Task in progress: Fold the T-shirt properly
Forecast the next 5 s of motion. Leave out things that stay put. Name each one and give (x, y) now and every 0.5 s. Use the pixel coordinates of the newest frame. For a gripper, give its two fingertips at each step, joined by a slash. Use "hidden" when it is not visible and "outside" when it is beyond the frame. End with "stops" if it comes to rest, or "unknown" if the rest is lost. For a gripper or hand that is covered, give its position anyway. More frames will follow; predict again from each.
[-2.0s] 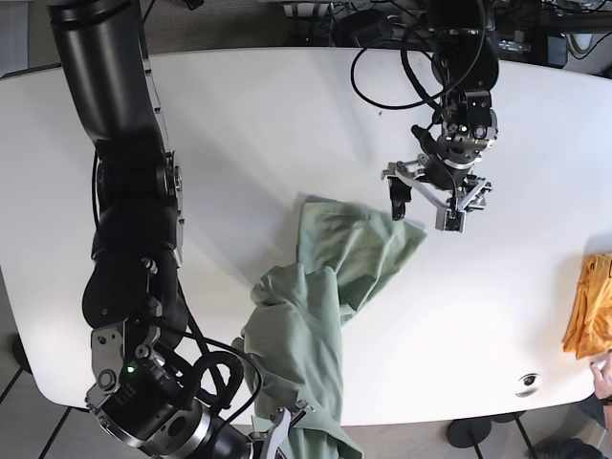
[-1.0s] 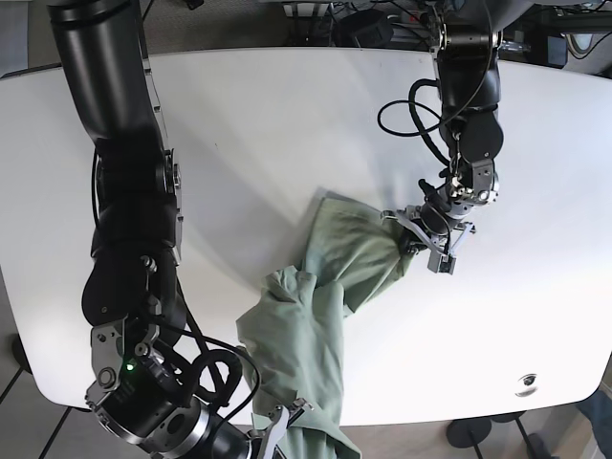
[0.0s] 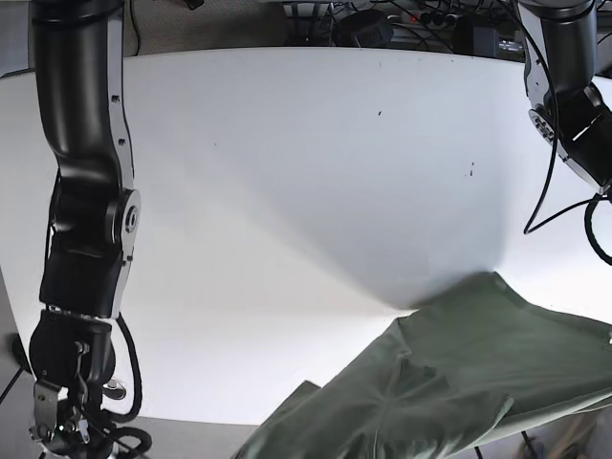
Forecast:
green polo shirt: (454, 382) (382, 244) (387, 193) (394, 191) (394, 191) (392, 210) (389, 258) (385, 306) (374, 322) (354, 289) (397, 194)
robot's left gripper: outside (603, 231)/(601, 231) (583, 154)/(582, 154) (582, 151)/(581, 151) (582, 151)/(581, 151) (570, 162)/(569, 162) (571, 163)/(570, 163) (601, 240)/(599, 240) outside outside (597, 144)/(596, 144)
robot's right gripper: outside (168, 292)/(164, 293) (158, 195)/(153, 194) (175, 216)/(134, 222) (234, 233)/(196, 242) (190, 210)/(156, 218) (192, 199)/(189, 200) (152, 305)/(149, 306) outside (171, 321)/(169, 321) (168, 168)/(165, 168)

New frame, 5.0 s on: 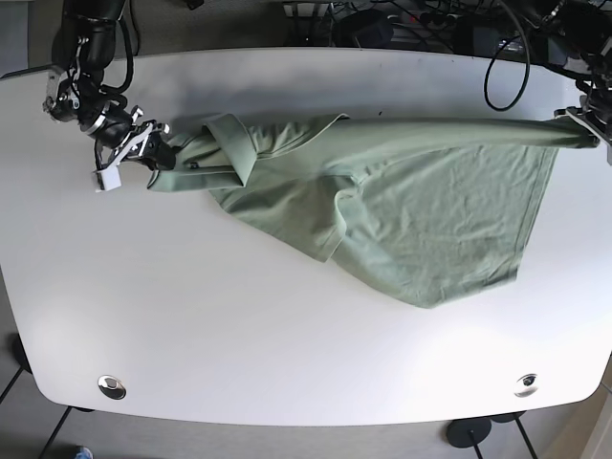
green polo shirt: (397, 194) (397, 189) (397, 189) (396, 188) (395, 187) (380, 210) (358, 303) (385, 392) (353, 295) (344, 225) (348, 192)
robot's left gripper: (597, 144)/(596, 144) (587, 138)/(586, 138) (584, 141)/(583, 141) (584, 145)/(583, 145) (581, 149)/(580, 149) (573, 232)/(572, 232) (554, 410)/(553, 409) outside (563, 227)/(562, 227) (559, 136)/(558, 136) (566, 99)/(548, 98)
robot's right gripper: (168, 168)/(165, 168) (184, 202)/(146, 213) (240, 202)/(206, 211) (247, 199)/(230, 204) (237, 190)/(235, 190) (197, 254)/(196, 255) (169, 401)/(167, 402) outside (156, 227)/(154, 227) (158, 141)/(157, 142) (153, 104)/(138, 108)

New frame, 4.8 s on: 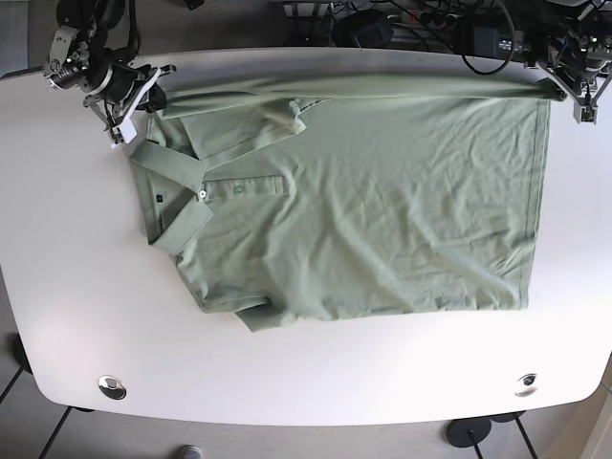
green polo shirt: (349, 194) (345, 188) (342, 183) (342, 183) (342, 183) (342, 183) (342, 183) (345, 219) (357, 244) (370, 265) (378, 277)
robot's left gripper: (566, 98)/(565, 98) (580, 146)/(553, 146) (603, 244)/(575, 243) (581, 278)/(554, 277) (608, 253)/(578, 271) (547, 252)/(517, 264) (512, 260)/(511, 260) (531, 292)/(530, 292) outside (570, 324)/(568, 324) (552, 198)/(551, 198)
robot's right gripper: (157, 107)/(155, 107) (144, 163)/(97, 170) (173, 281)/(135, 285) (199, 275)/(165, 277) (201, 264)/(200, 264) (201, 264)/(200, 265) (201, 264)/(200, 264) (192, 298)/(190, 298) outside (141, 320)/(140, 320) (184, 214)/(160, 223)

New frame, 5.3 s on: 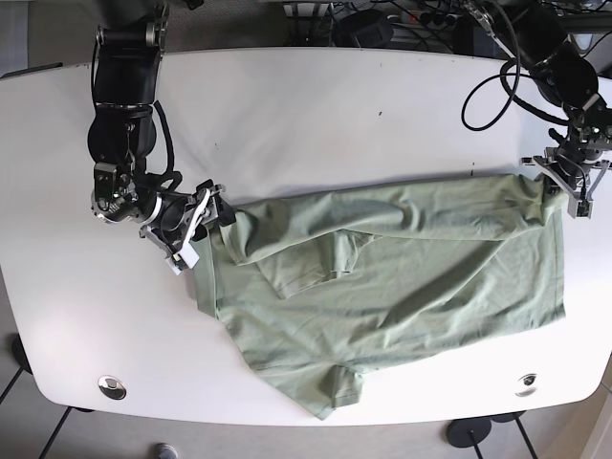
green polo shirt: (378, 277) (378, 277) (365, 235) (367, 209) (368, 183) stops
robot's left gripper: (555, 200)/(554, 200) (555, 200)/(554, 200) (575, 162)/(574, 162) (580, 111)/(557, 108) (605, 128)/(577, 124) (577, 153)/(548, 146) (569, 151)/(540, 144) (569, 151)/(539, 144) (569, 151)/(539, 144) (564, 141)/(535, 135) (564, 142)/(535, 135)
robot's right gripper: (228, 225)/(203, 237) (225, 217)/(224, 218) (178, 172)/(176, 172) (162, 112)/(161, 112) (167, 100)/(141, 111) (206, 144)/(182, 157) (254, 152)/(232, 164) (265, 146)/(243, 157) (264, 155)/(263, 156) (264, 188)/(263, 189) (268, 204)/(239, 219)

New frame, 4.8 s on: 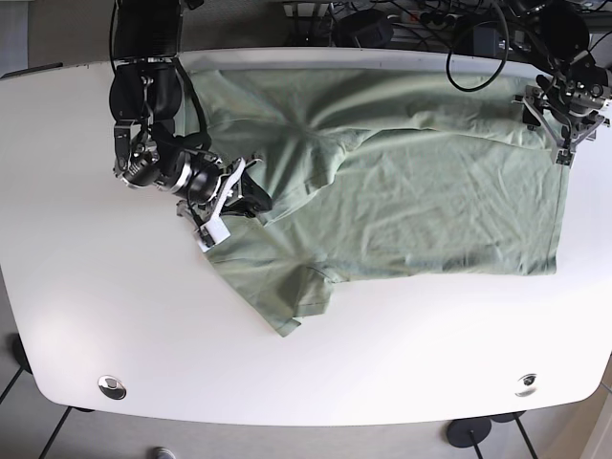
green polo shirt: (368, 180) (368, 180) (368, 180) (357, 167) (348, 157) stops
robot's left gripper: (564, 142)/(535, 135) (571, 156)/(541, 149) (570, 123)/(564, 122) (556, 101)/(551, 101) (580, 143)/(554, 141) (556, 209)/(529, 203) (557, 207)/(530, 201) (590, 225)/(550, 233) (568, 242)/(535, 253) (530, 255)/(527, 256) (523, 255)/(522, 255)
robot's right gripper: (264, 209)/(260, 212) (213, 206)/(177, 220) (202, 95)/(176, 105) (182, 86)/(174, 89) (169, 118)/(158, 122) (187, 236)/(157, 241) (235, 266)/(207, 270) (237, 264)/(235, 264) (238, 264)/(236, 264) (238, 264)/(236, 264) (220, 281)/(219, 282)

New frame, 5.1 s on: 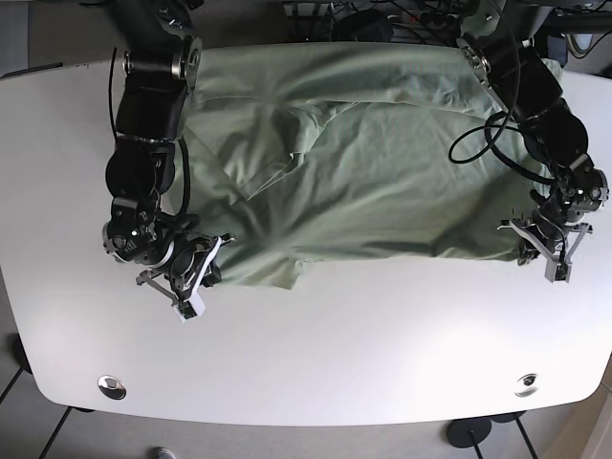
green polo shirt: (352, 156) (354, 130) (344, 114) (344, 114) (344, 114) (344, 112) (346, 109) stops
robot's left gripper: (529, 261)/(528, 261) (559, 216)/(558, 216) (560, 149)/(558, 149) (560, 151)/(559, 151) (560, 151)/(558, 151) (562, 158)/(560, 158) (577, 148)/(576, 148) (577, 146)/(575, 146) (570, 150)/(569, 150) stops
robot's right gripper: (214, 279)/(212, 280) (184, 218)/(182, 219) (168, 136)/(166, 136) (234, 141)/(200, 152) (224, 161)/(222, 162) (221, 155)/(220, 156) (196, 102)/(195, 103) (252, 101)/(223, 109) (267, 123)/(266, 124) (275, 119)/(240, 147) (289, 99)/(261, 129)

